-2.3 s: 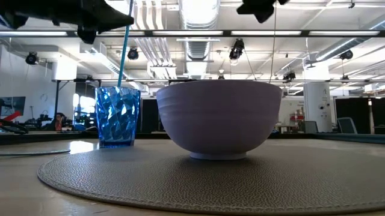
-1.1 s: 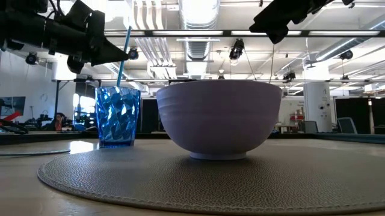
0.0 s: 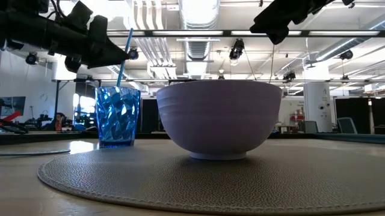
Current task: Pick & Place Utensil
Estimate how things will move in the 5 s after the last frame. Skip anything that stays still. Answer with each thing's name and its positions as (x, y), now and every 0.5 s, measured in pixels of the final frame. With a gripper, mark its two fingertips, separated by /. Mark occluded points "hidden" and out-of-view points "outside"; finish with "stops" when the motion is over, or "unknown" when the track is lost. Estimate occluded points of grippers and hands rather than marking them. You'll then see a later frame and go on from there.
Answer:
blue straw: (119, 83) (126, 90) (132, 95) stops
robot's left gripper: (123, 60)/(128, 56) (123, 54)/(130, 49) (121, 48)/(128, 44) (133, 22)/(138, 18) (129, 4)/outside (114, 14)/(117, 1) (66, 46)/(72, 36) outside/(4, 72) outside outside outside
robot's right gripper: (255, 22)/(251, 30) (254, 23)/(252, 29) (259, 17)/(255, 24) (260, 18)/(256, 25) (263, 26)/(260, 30) (265, 27)/(261, 33) (268, 32)/(265, 36) stops

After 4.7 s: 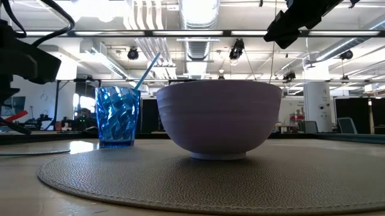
iridescent metal spoon: (18, 154) (18, 154) (19, 145) (19, 137) (45, 86) (89, 43) (137, 34) (165, 36) (176, 38) stops
robot's left gripper: outside outside outside outside (21, 82)/(21, 81) (104, 37)/(104, 37) (157, 16)/(157, 16) (179, 20)/(180, 20) (186, 25)/(187, 25) stops
robot's right gripper: (270, 34)/(266, 38) (269, 34)/(266, 38) (269, 33)/(266, 38) (269, 34)/(266, 38) (270, 33)/(267, 38) (277, 28)/(273, 32) (277, 6)/(272, 12) outside outside (225, 0)/(226, 3) outside/(215, 3)

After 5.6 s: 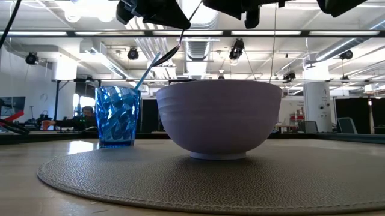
iridescent metal spoon: (179, 39) (185, 42) (191, 45) (197, 48) (225, 37) (251, 37) (263, 46) (257, 62) (251, 83) (248, 97) (245, 106)
robot's left gripper: (186, 26)/(187, 26) (186, 27)/(186, 27) (187, 28)/(188, 27) (185, 24)/(192, 21) (180, 10)/(186, 4) (177, 14)/(183, 8) (177, 14)/(183, 9) stops
robot's right gripper: outside/(204, 3) outside outside (205, 4)/(205, 4) outside outside (266, 2)/(266, 2) (265, 38)/(265, 38) (252, 51)/(252, 51) (251, 68)/(251, 68) (250, 76)/(250, 76)

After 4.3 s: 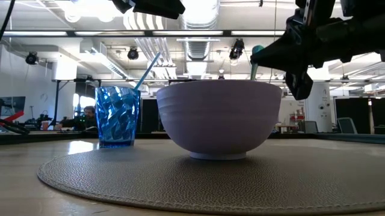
iridescent metal spoon: (249, 92) (246, 103) (244, 110) (241, 112) (238, 113) (234, 115) stops
robot's left gripper: (176, 16)/(182, 12) (176, 16)/(182, 11) (176, 16)/(182, 11) (176, 16)/(182, 11) (176, 16)/(182, 12) (180, 10)/(184, 2) outside (128, 3)/outside (98, 16)/(98, 16) (84, 28)/(83, 28) (82, 34)/(82, 34)
robot's right gripper: (251, 60)/(251, 60) (250, 73)/(250, 73) (251, 78)/(252, 81) (252, 73)/(253, 81) (259, 67)/(260, 78) (266, 41)/(266, 51) (278, 1)/(274, 10) outside outside (302, 16)/(302, 16) (305, 32)/(305, 32)

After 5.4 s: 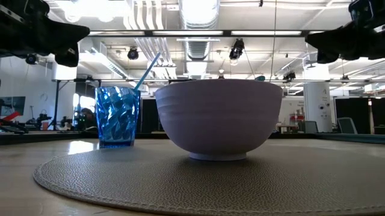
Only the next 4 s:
robot's right gripper: (306, 39)/(306, 39) (299, 54)/(299, 54) stops

